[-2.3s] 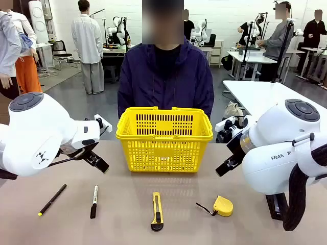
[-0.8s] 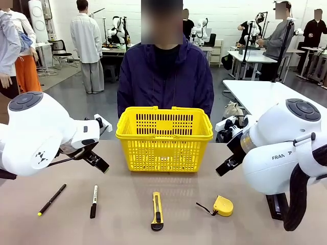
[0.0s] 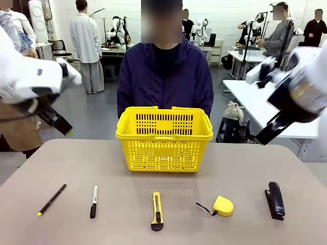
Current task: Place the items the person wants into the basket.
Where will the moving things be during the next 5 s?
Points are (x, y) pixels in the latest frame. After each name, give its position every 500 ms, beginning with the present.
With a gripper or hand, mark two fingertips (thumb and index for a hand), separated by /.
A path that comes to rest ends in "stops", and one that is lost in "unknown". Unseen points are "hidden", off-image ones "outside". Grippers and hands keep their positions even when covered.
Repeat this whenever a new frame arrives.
person's hand: outside outside outside outside outside outside outside outside (129, 83)/(136, 84) (141, 102)/(142, 111) (155, 137)/(154, 155)
robot's left gripper: (69, 133)/(49, 117) (62, 103)/(39, 85) (62, 104)/(40, 86) (48, 95)/(40, 91) outside outside outside outside stops
robot's right gripper: (280, 121)/(258, 140) (293, 85)/(267, 109) (294, 84)/(268, 108) (298, 96)/(283, 103) outside outside outside outside outside stops

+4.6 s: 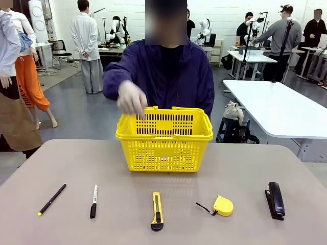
person's hand: (145, 108)/(144, 119) (157, 144)/(156, 164) (153, 142)/(153, 160) (152, 140)/(151, 159) (153, 138)/(153, 156) (156, 138)/(156, 156) (156, 135)/(155, 153) outside outside outside outside
robot's left gripper: outside outside outside (74, 131)/(66, 120) (131, 150)/(107, 143) (134, 153)/(109, 146) (134, 153)/(109, 147) (160, 177)/(131, 174) (167, 193)/(139, 193) (170, 204)/(142, 203) (171, 207)/(145, 206)

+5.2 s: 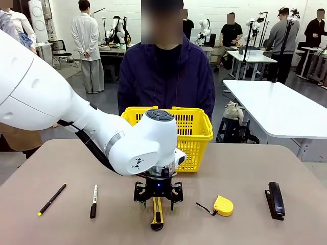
yellow and black utility knife: (157, 211) (157, 211) (158, 207) (159, 204) (141, 174) (127, 148) (128, 136) (128, 128) (131, 105) (135, 105) (138, 105)
robot's left gripper: (172, 208)/(146, 207) (162, 211)/(157, 211) (162, 209)/(160, 209) (166, 208)/(158, 208) (155, 172)/(146, 171) (139, 134)/(130, 132) (140, 133)/(131, 132) (134, 128)/(127, 126) (135, 108)/(132, 106) (146, 108)/(142, 105) (144, 107)/(141, 105)

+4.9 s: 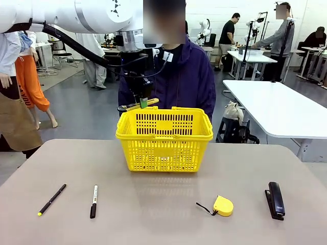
yellow and black utility knife: (138, 105) (138, 105) (144, 117) (149, 127) (154, 137) (155, 139) (156, 158) stops
robot's left gripper: (144, 107)/(140, 105) (144, 108)/(141, 106) (148, 119)/(145, 117) (156, 126)/(154, 123) (159, 138)/(157, 135) (160, 142)/(155, 133) (160, 141)/(156, 133) (161, 141)/(156, 131) (162, 124)/(156, 115) (145, 108)/(137, 98) (110, 113)/(103, 100)

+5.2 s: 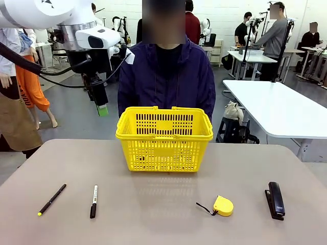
person's hand: outside outside outside outside outside outside outside outside outside (70, 118)/(62, 125) (71, 131)/(63, 142)
robot's left gripper: (104, 115)/(97, 101) (105, 115)/(98, 102) (105, 115)/(98, 102) (105, 115)/(98, 102) (68, 112)/(71, 99) (6, 129)/(19, 117) outside/(4, 112) outside stops

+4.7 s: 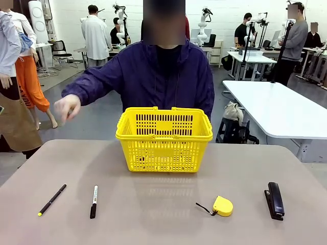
person's hand: (70, 118)/(62, 125) (72, 140)/(63, 153) (73, 153)/(64, 169) (74, 151)/(65, 167) (75, 149)/(66, 164) (77, 149)/(68, 163) (79, 148)/(71, 163) stops
robot's left gripper: outside/(0, 112) outside/(0, 112) (8, 126)/(9, 111) (31, 155)/(20, 138) (51, 174)/(39, 160) (51, 173)/(39, 160) (57, 172)/(41, 160) (68, 180)/(48, 170) (67, 194)/(47, 186) (66, 196)/(46, 189) (61, 199)/(53, 196)

